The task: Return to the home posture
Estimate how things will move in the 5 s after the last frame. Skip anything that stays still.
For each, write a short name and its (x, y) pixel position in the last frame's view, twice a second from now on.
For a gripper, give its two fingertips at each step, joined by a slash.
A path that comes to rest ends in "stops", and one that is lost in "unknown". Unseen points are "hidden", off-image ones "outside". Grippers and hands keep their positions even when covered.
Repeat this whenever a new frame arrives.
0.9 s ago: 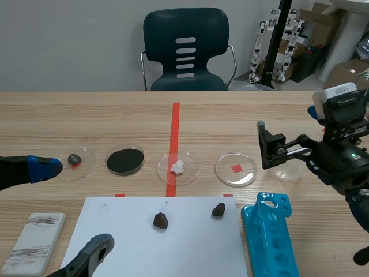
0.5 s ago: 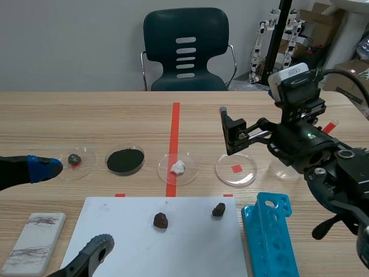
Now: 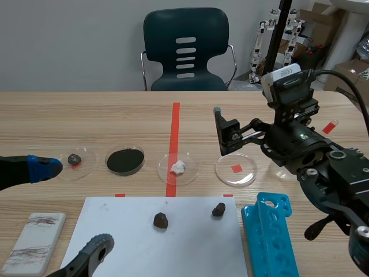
right gripper: (217, 110)/(265, 93) (247, 146)/(302, 113) (276, 182)/(339, 133) (299, 215)/(367, 151) (298, 222)/(366, 154) stops

